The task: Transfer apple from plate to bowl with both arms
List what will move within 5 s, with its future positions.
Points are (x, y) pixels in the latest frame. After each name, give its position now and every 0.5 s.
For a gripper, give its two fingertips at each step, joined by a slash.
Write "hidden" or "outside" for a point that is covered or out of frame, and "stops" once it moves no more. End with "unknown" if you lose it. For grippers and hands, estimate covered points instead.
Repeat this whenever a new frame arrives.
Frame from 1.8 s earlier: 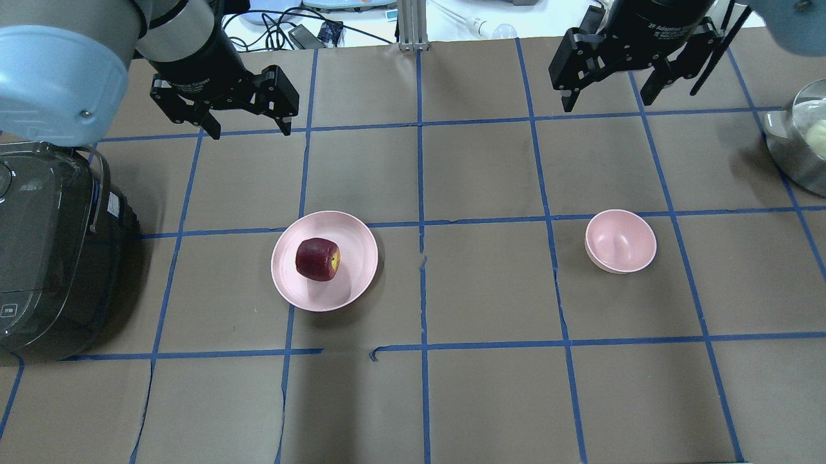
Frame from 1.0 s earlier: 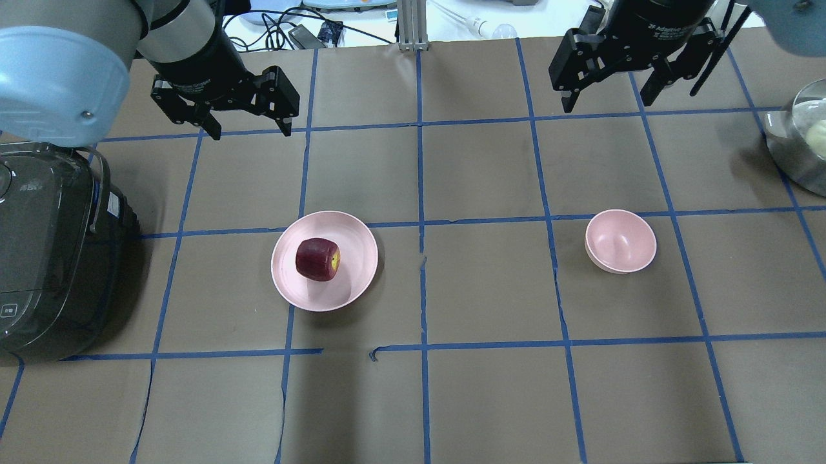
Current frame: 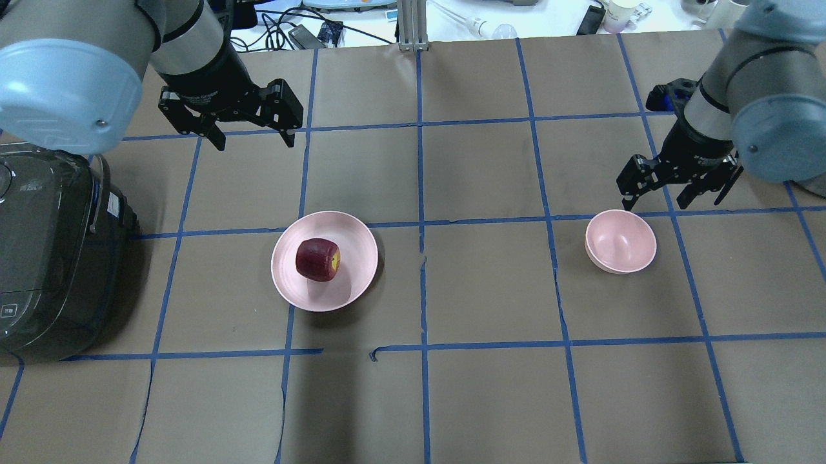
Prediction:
small pink bowl: (621, 241) (618, 238) (615, 235) (606, 232) (540, 236) (493, 240) (487, 244) stops
robot's left gripper: (227, 145)/(290, 141) (236, 167)/(297, 164) (253, 192)/(309, 189) (271, 226)/(322, 224) (281, 235)/(330, 233) (291, 240)/(339, 238) (296, 239)/(344, 238) (299, 241)/(347, 240) (304, 242)/(350, 242) (301, 245)/(348, 246) (303, 252)/(347, 254)
robot's right gripper: (627, 202)/(679, 201) (631, 231)/(670, 229) (637, 240)/(650, 240) (636, 228)/(638, 228) (571, 224)/(573, 223) (517, 243)/(519, 243) (513, 215)/(543, 216) (527, 166)/(589, 165) (534, 123)/(602, 122) stops

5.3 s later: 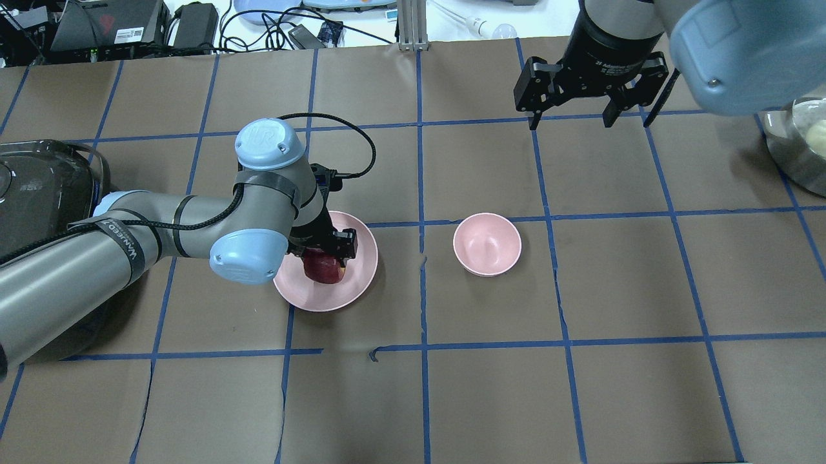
dark red apple: (324, 263) (333, 245) (386, 229) (442, 234) (474, 230) (482, 231) (485, 235) stops
robot's left gripper: (307, 260)/(346, 262) (316, 247)/(350, 248) (367, 230)/(402, 225) (424, 236)/(460, 227) (458, 232)/(493, 219) (466, 235)/(499, 222) (467, 237)/(499, 225) (462, 238)/(504, 221) (461, 226)/(506, 209) (418, 195)/(463, 177) (335, 189)/(384, 182)

